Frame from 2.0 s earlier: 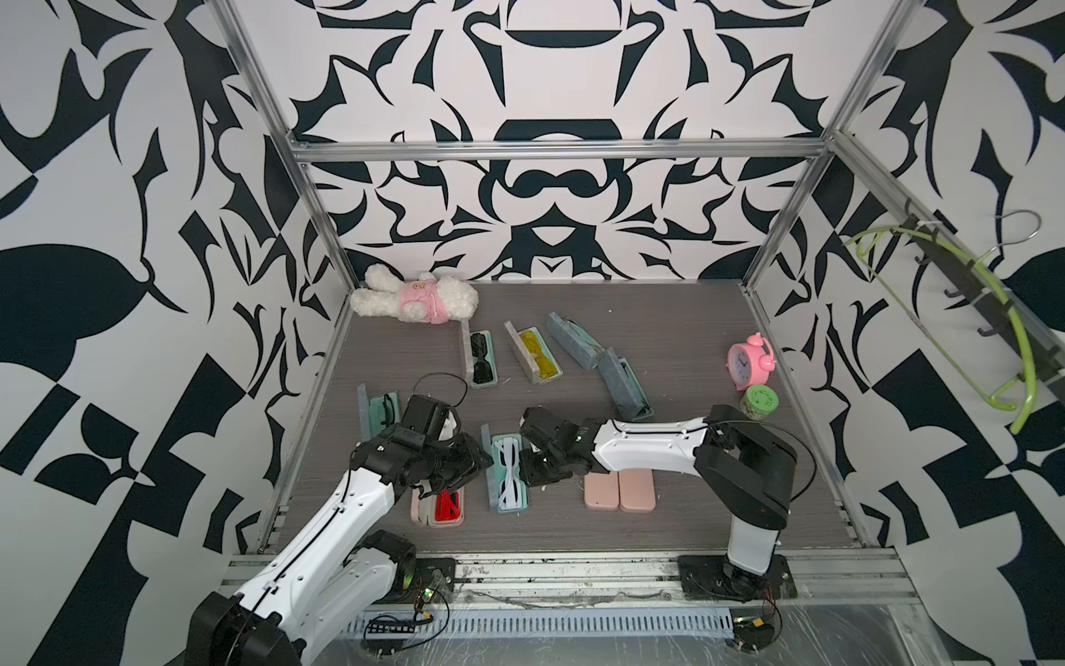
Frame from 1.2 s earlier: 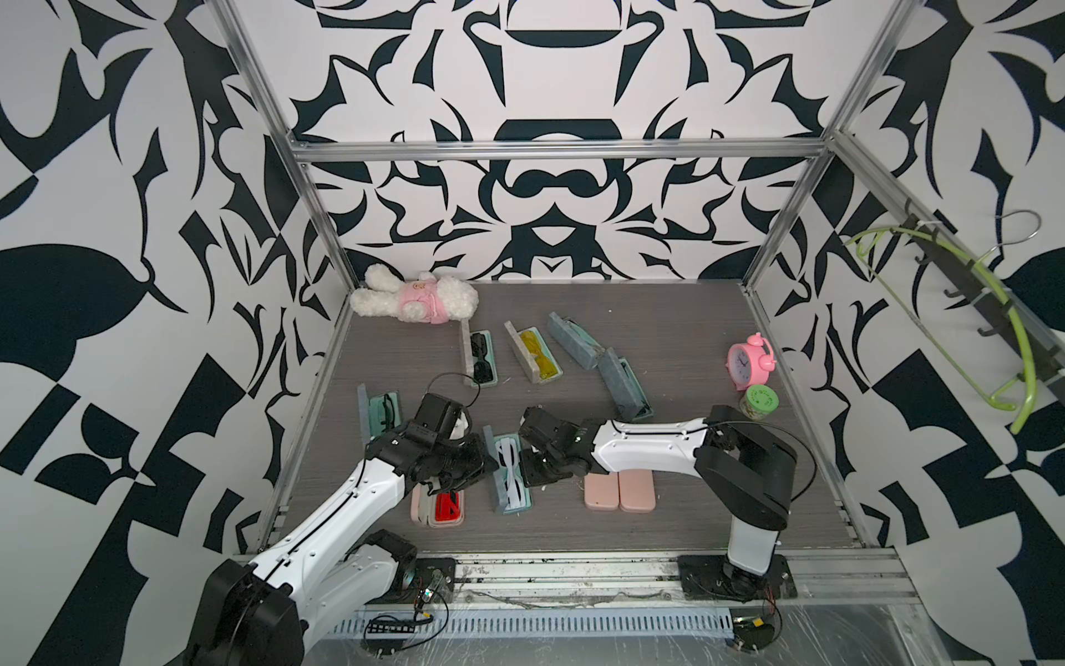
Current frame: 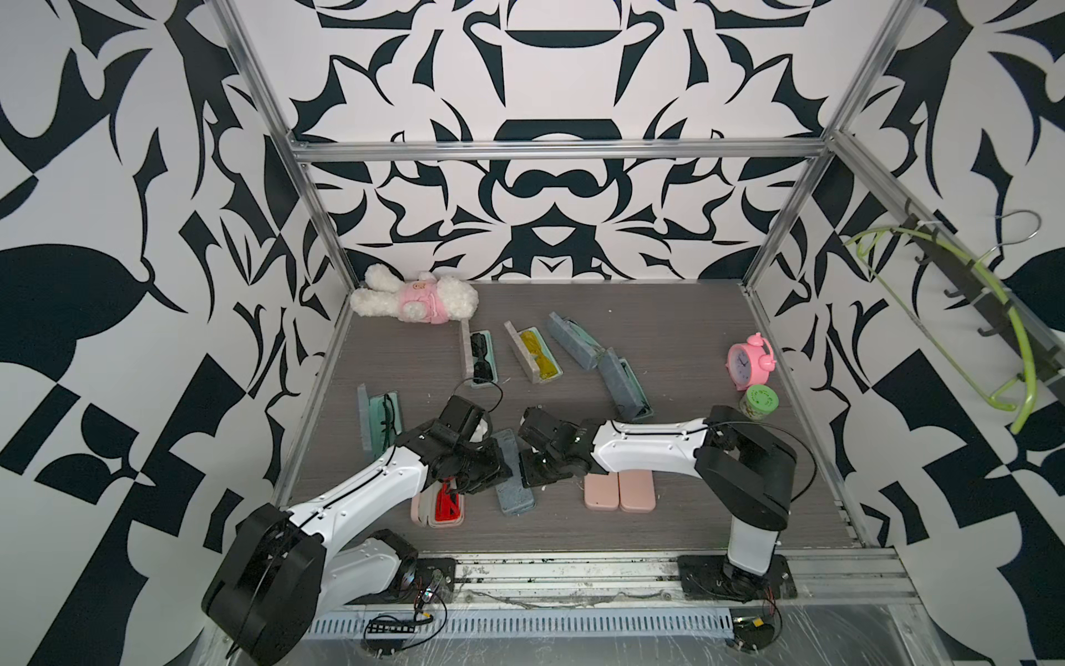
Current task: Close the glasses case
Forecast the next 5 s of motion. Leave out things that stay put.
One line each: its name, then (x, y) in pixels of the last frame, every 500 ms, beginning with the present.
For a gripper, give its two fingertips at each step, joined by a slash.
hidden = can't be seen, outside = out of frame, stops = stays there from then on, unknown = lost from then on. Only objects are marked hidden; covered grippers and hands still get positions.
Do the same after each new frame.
blue-grey case with white glasses: (513, 473) (511, 473) (509, 473) (509, 475) (509, 476) (513, 476) (515, 474) (518, 472) (527, 470) (547, 467) (561, 465)
left gripper: (504, 480)/(513, 471) (491, 468)/(513, 450) (484, 473)/(514, 446) (484, 478)/(516, 448) (484, 480)/(517, 450) (488, 480)/(521, 451) (490, 477)/(525, 451) (493, 474)/(529, 451) (503, 470)/(540, 451) (524, 464)/(562, 448) (537, 461)/(575, 446)
right gripper: (526, 486)/(522, 455) (526, 486)/(522, 455) (526, 486)/(522, 455) (526, 488)/(522, 456) (527, 490)/(522, 458) (532, 491)/(526, 460) (552, 478)/(542, 453) (571, 466)/(558, 447) (591, 461)/(575, 444) (608, 470)/(591, 450) (615, 477)/(596, 456)

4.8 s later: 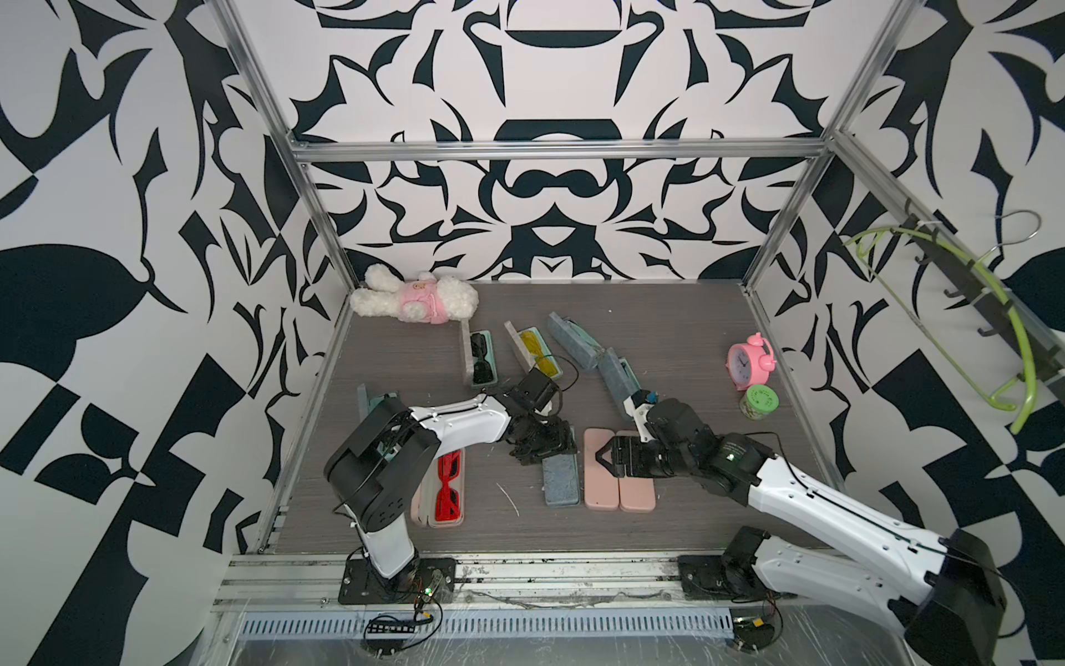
pink case with red glasses: (439, 483) (439, 483) (439, 483) (439, 483) (439, 483) (439, 483) (441, 485) (471, 481) (503, 471) (511, 470) (513, 470)
left gripper: (536, 461)/(574, 446) (538, 461)/(576, 445) (524, 450)/(566, 429) (482, 420)/(508, 401) (452, 405)/(466, 390) (441, 405)/(454, 390) (441, 406)/(454, 391) (446, 415)/(459, 400) (472, 433)/(486, 420) (484, 458)/(496, 447) (490, 476)/(500, 467)
right gripper: (614, 476)/(596, 456) (616, 477)/(597, 456) (604, 485)/(585, 466) (540, 492)/(525, 476) (485, 495)/(473, 480) (463, 498)/(451, 483) (458, 504)/(448, 481) (484, 500)/(471, 476) (515, 491)/(503, 469) (523, 490)/(512, 469) (524, 491)/(514, 470)

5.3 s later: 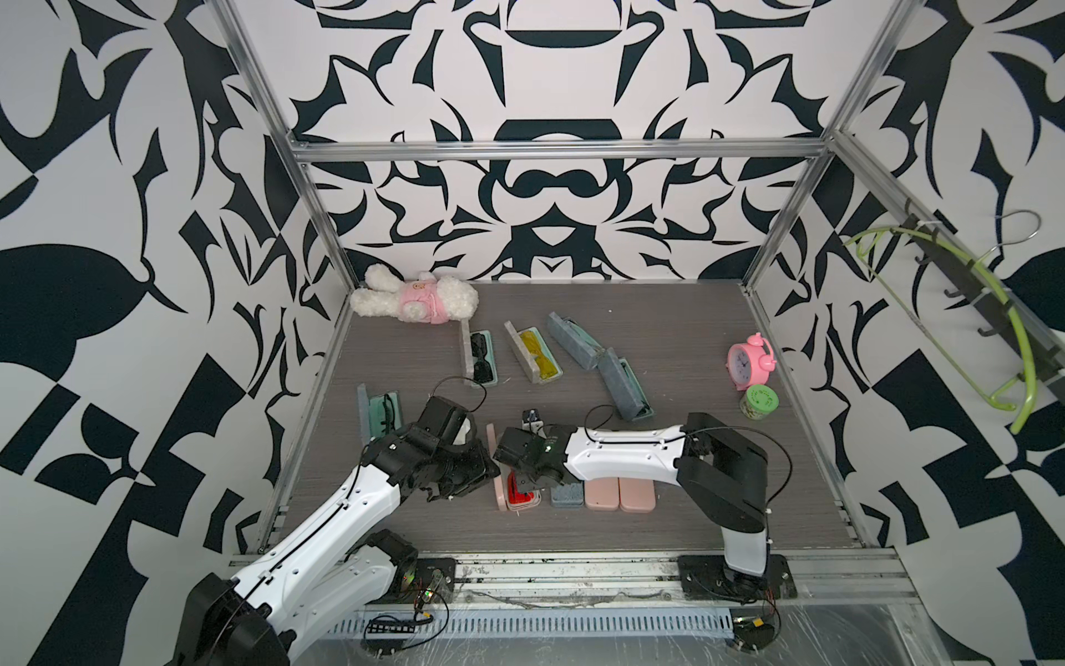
left gripper: (491, 478)/(501, 470) (493, 480)/(503, 471) (497, 479)/(507, 471) (499, 478)/(508, 470) (502, 478)/(510, 470) (504, 478)/(513, 470) (507, 478)/(516, 470) (507, 480)/(517, 471) (499, 482)/(517, 467) (483, 473)/(513, 445) (479, 478)/(513, 445)

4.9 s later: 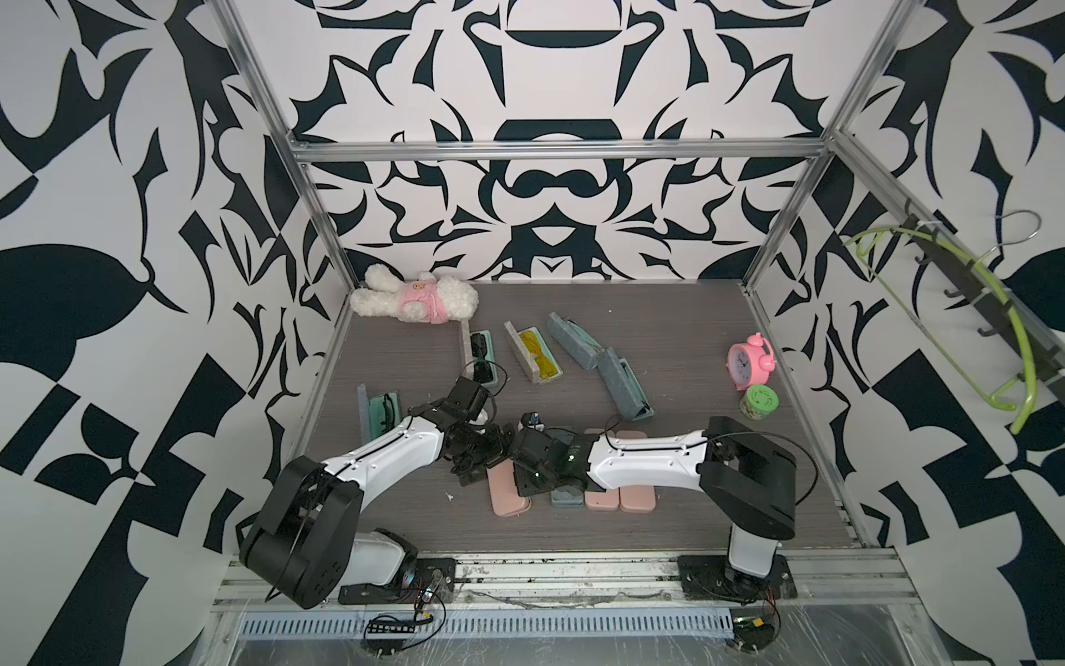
pink case with red glasses: (506, 475) (504, 476) (506, 480) (508, 479) (511, 478) (526, 475) stops
left gripper: (479, 478)/(513, 445) (478, 480)/(514, 448) (479, 480)/(519, 456) (483, 480)/(524, 460) (488, 480)/(529, 465) (503, 475)/(543, 460) (509, 467)/(551, 450) (527, 439)/(568, 424) (570, 407)/(599, 394) (604, 381)/(626, 370) (604, 385)/(624, 375)
right gripper: (521, 496)/(514, 466) (522, 498)/(516, 466) (531, 496)/(524, 466) (556, 482)/(546, 456) (581, 468)/(567, 446) (606, 462)/(594, 442) (621, 457)/(610, 439) (640, 434)/(628, 419) (649, 411)/(637, 400) (656, 393)/(644, 385) (651, 395)/(639, 385)

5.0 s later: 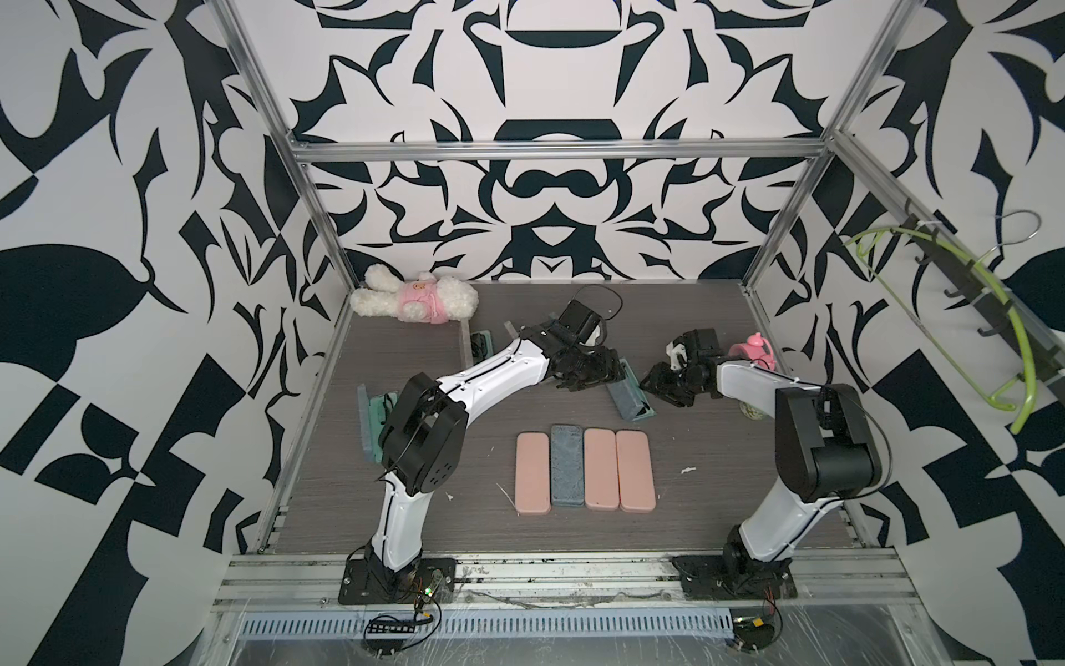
right gripper: (651, 395)/(639, 385) (644, 403)/(634, 390) (631, 407)/(624, 391) (629, 405)/(622, 390) (631, 395)/(626, 381) (629, 386)/(624, 375) (638, 391)/(631, 380) (647, 396)/(639, 386) (644, 400)/(636, 390) (644, 405)/(634, 395) (642, 410)/(632, 400)

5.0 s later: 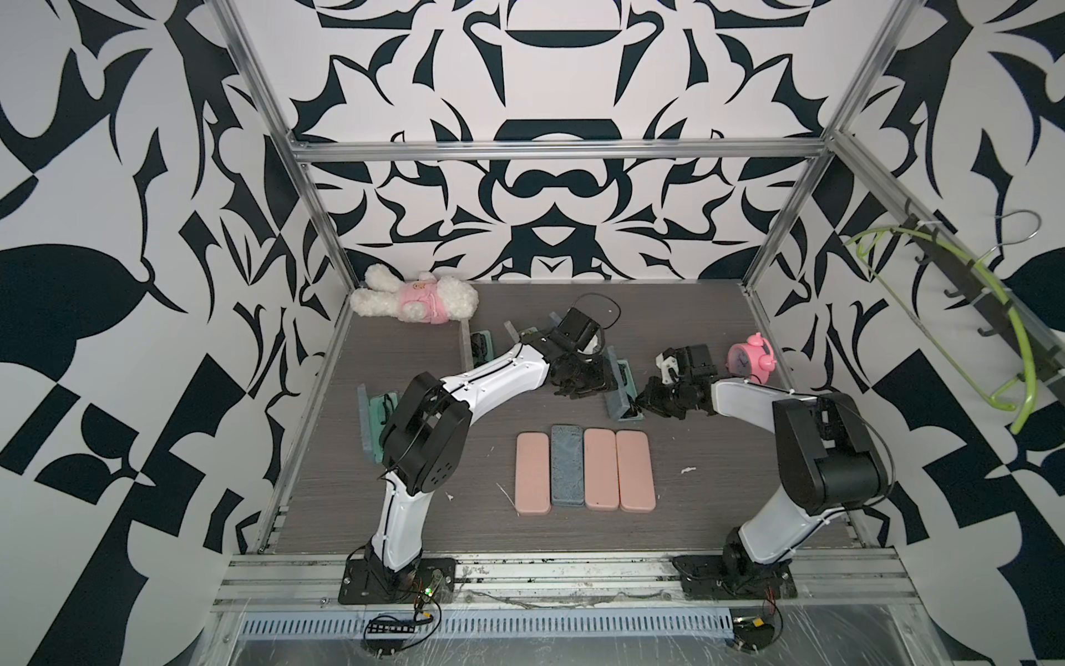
left gripper: (599, 393)/(616, 386) (604, 392)/(620, 385) (608, 392)/(625, 383) (612, 391)/(629, 381) (612, 391)/(629, 381) (612, 391)/(629, 381) (612, 393)/(629, 383) (616, 395)/(631, 385) (618, 398)/(633, 388) (620, 401)/(635, 392) (622, 405)/(637, 396)

